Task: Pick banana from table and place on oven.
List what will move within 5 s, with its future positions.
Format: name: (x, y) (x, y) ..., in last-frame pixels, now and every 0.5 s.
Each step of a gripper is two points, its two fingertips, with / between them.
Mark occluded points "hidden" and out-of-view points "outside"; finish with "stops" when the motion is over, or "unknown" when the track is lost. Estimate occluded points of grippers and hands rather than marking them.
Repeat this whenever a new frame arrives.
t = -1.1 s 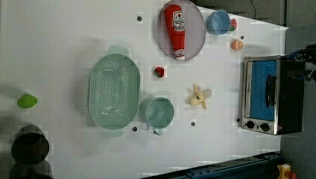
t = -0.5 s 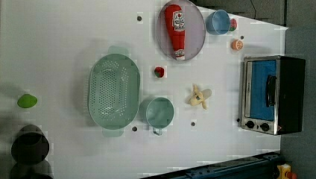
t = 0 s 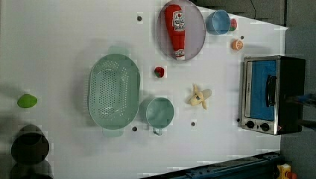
peeled toy banana: (200, 97) (200, 97) (200, 97) (200, 97) (201, 97) (223, 97) (254, 97) (284, 97) (303, 99) (307, 102) (302, 106)
black robot gripper: (285, 99)/(298, 122) (254, 94)/(266, 115) (223, 90)/(234, 107) (205, 88)/(213, 103) (204, 91)/(208, 101) (226, 92)/(229, 101) (260, 91)/(262, 101) (289, 90)/(291, 100) outside outside (305, 99)/(309, 108)

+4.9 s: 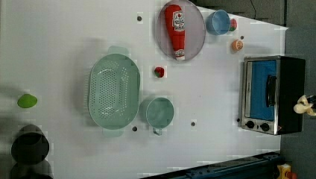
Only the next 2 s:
peeled toy banana: (305, 106) (296, 105) (290, 101) (289, 98) (289, 98)
black robot gripper: (308, 99)/(312, 108) (302, 94)/(308, 104) (303, 86)/(313, 100) (304, 78)/(315, 95) (305, 71)/(315, 88)

